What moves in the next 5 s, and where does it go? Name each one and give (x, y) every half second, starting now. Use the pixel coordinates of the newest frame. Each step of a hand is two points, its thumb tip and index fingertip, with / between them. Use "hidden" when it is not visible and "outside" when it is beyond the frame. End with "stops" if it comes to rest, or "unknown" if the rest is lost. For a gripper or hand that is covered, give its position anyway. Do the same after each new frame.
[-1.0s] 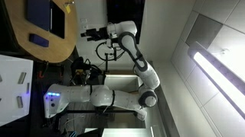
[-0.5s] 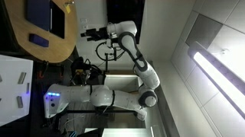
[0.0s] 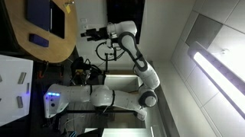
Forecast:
tablet with blue cover: (45, 16) (45, 16) (45, 16) (45, 16) (45, 16) (45, 16) (44, 26) (43, 31) stops
dark blue case: (39, 40) (39, 40) (39, 40) hidden hidden hidden hidden hidden hidden (47, 5) (47, 5)
human hand: outside outside (30, 25)/(28, 21) (35, 21)/(32, 17) (44, 14)/(39, 10) (53, 7)/(46, 3) (52, 20)/(43, 15) outside outside (52, 6)/(48, 1) outside

